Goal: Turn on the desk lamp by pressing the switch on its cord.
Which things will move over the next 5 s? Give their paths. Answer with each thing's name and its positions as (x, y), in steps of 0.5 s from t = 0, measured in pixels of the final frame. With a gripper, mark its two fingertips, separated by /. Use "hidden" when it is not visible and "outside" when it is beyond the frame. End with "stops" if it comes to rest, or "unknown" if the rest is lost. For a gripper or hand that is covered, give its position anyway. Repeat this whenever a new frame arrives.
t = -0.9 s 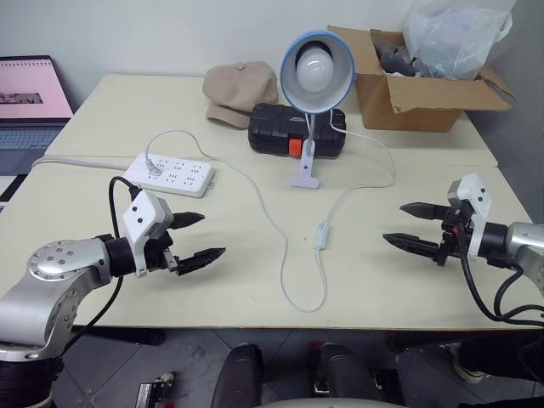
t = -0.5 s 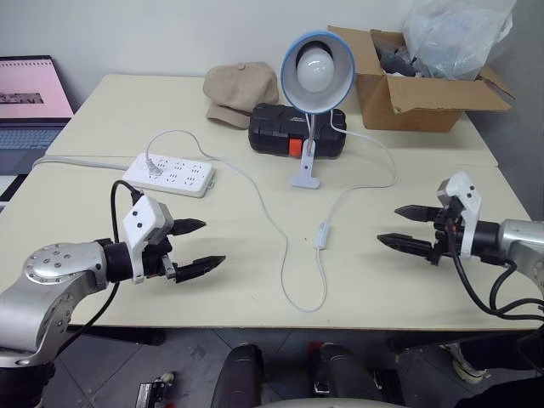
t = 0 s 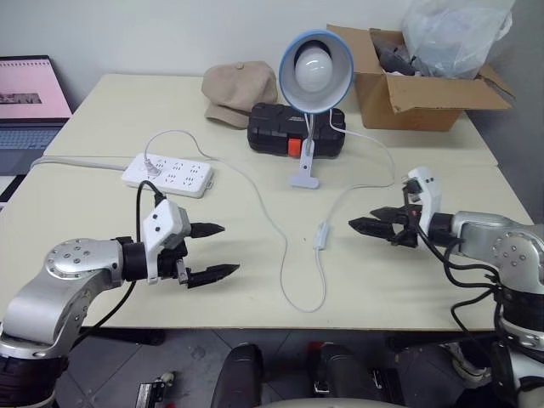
white inline cord switch: (321, 235) (321, 235) (321, 235) (321, 235) (321, 235) (321, 235) (320, 205) (314, 201) stops
left gripper: (225, 229)/(241, 266) (237, 238)/(247, 279) (242, 240)/(252, 281) (244, 240)/(254, 281) (245, 240)/(256, 280) (245, 235)/(258, 274) (268, 175)/(288, 201) (299, 190)/(310, 207) (306, 196)/(318, 215) (312, 195)/(323, 211) (320, 201)/(328, 209)
right gripper: (369, 212)/(348, 223) (328, 220)/(318, 218) (319, 224)/(309, 223) (317, 225)/(309, 223) (318, 225)/(312, 223) (318, 224)/(314, 223) (316, 196)/(313, 194) (309, 191)/(305, 189) stops

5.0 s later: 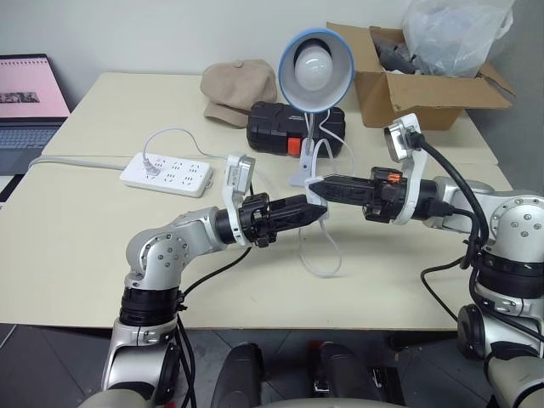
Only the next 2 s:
white inline cord switch: (316, 198) (314, 197) (316, 196) (321, 207) (325, 214)
left gripper: (320, 201)/(328, 209) (320, 203)/(326, 208) (308, 210)/(318, 225) (284, 227)/(294, 255) (264, 243)/(274, 280)
right gripper: (311, 189)/(308, 185) (309, 188)/(306, 185) (310, 188)/(307, 185) (316, 199)/(312, 195) (322, 207)/(317, 203)

